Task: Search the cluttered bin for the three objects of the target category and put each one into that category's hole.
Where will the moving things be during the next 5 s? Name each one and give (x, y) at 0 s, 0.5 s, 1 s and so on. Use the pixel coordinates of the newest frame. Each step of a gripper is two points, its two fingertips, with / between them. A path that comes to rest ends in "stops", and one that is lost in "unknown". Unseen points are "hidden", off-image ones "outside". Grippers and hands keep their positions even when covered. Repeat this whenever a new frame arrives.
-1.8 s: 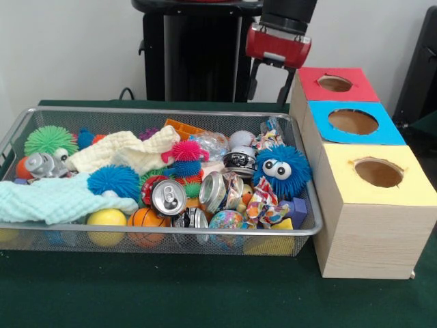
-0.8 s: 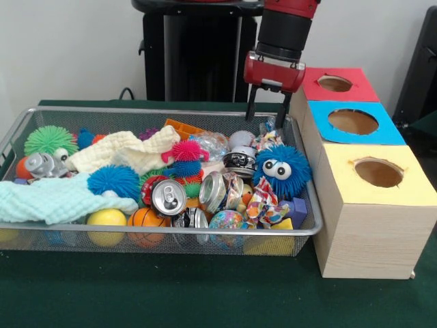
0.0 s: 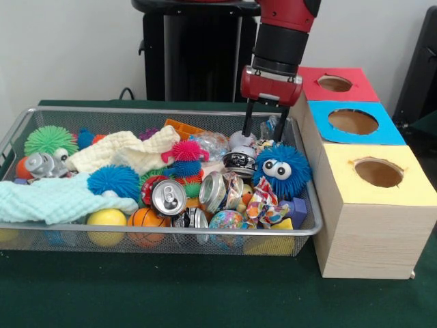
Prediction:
small soccer ball: (243, 156) (243, 156) (243, 156) (243, 156) (243, 157) (243, 157) (239, 157) (235, 155) stops
crushed black can: (240, 163) (240, 163) (240, 163) (240, 163) (239, 164) (237, 166) (230, 165) (226, 159) stops
blue googly-eyed puffer ball: (282, 171) (282, 171) (282, 171) (282, 171) (281, 171) (278, 172) (268, 172) stops
gripper: (269, 139)/(248, 135) (275, 138)/(252, 134) (282, 137)/(258, 133) (282, 139)/(258, 135) (274, 147)/(251, 143) (259, 156)/(235, 152) (241, 166)/(218, 162) (232, 178)/(208, 175) (233, 180)/(209, 176) (234, 181)/(210, 177) (236, 182)/(212, 178)

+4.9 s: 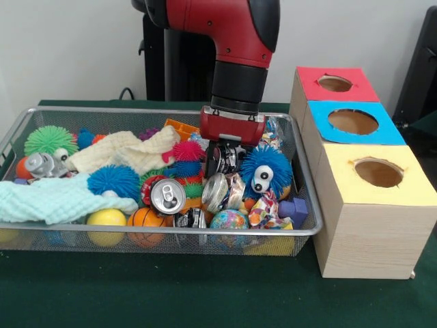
blue googly-eyed puffer ball: (266, 172) (271, 172) (274, 173) stops
gripper: (234, 182)/(211, 178) (238, 181)/(214, 177) (241, 175)/(218, 170) (246, 170)/(222, 164) (237, 168)/(230, 166) (232, 167)/(232, 167) (229, 163)/(228, 162) (228, 166)/(203, 161) (238, 172)/(212, 166) (252, 173)/(225, 168) (262, 173)/(235, 169)

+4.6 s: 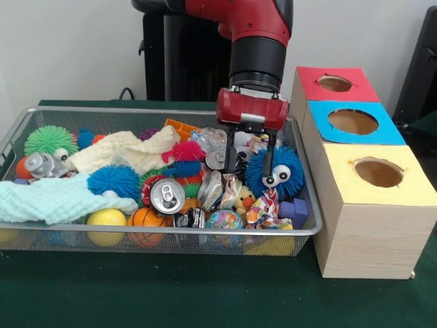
crushed black can: (225, 161) (225, 161) (225, 161) (225, 161) (225, 161) (224, 160) (215, 155) (204, 151) (206, 151) (214, 152) (216, 152)
gripper: (258, 173)/(231, 169) (259, 177)/(234, 173) (257, 182)/(232, 177) (256, 183)/(232, 177) (251, 182)/(227, 175) (245, 168)/(222, 159) (222, 164)/(200, 154) (208, 164)/(186, 154) (211, 162)/(189, 155) (221, 167)/(198, 161) (233, 175)/(210, 170)

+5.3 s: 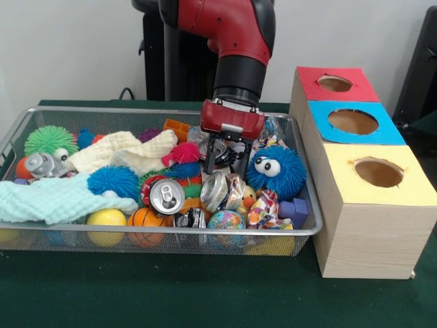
crushed silver and copper can: (223, 192) (227, 192) (228, 192) (229, 191) (222, 191) (215, 191) (215, 191) (214, 190) (208, 189) (214, 194) (217, 195)
gripper: (233, 176)/(210, 171) (237, 177)/(214, 172) (240, 179)/(216, 173) (241, 178)/(218, 172) (247, 172)/(224, 164) (250, 166)/(226, 156) (247, 163)/(223, 153) (230, 164)/(205, 153) (224, 180)/(199, 174) (229, 196)/(203, 192) (243, 208)/(217, 205)

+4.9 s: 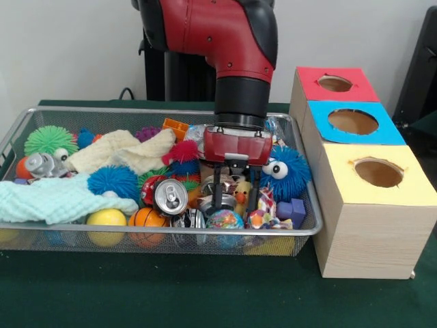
crushed silver and copper can: (217, 195) (215, 194) (214, 193) (215, 192) (209, 190) (204, 188) stops
gripper: (243, 208)/(217, 205) (260, 209)/(234, 207) (262, 212)/(236, 209) (263, 211)/(237, 208) (257, 208)/(232, 204) (254, 206)/(229, 201) (253, 203)/(229, 199) (249, 197)/(226, 192) (244, 196)/(221, 191) (242, 196)/(219, 191) (229, 194)/(227, 194)

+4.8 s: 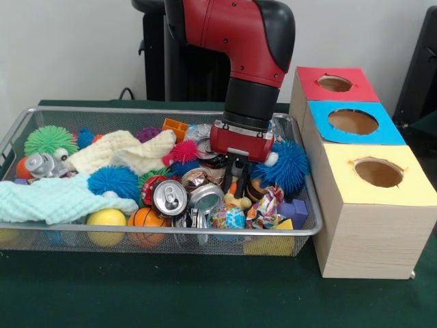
yellow plush duck: (236, 193) (236, 193) (237, 193) (238, 194) (237, 195) (237, 195) (238, 190) (240, 172) (251, 148) (283, 101) (293, 72)
small soccer ball: (239, 164) (239, 164) (239, 164) (239, 164) (239, 164) (239, 164) (239, 160) (245, 144) (252, 125) (259, 99) (237, 102)
crushed black can: (212, 152) (212, 152) (212, 152) (212, 152) (212, 152) (212, 151) (213, 149) (216, 144) (221, 147) (236, 168) (236, 168)
gripper: (229, 194)/(227, 194) (229, 195)/(227, 194) (240, 198)/(218, 193) (242, 199)/(219, 194) (232, 197)/(229, 197) (231, 197)/(229, 197) (234, 187)/(232, 187) (238, 170)/(237, 169) (256, 140)/(254, 139) (280, 98)/(278, 98) (291, 64)/(289, 64)

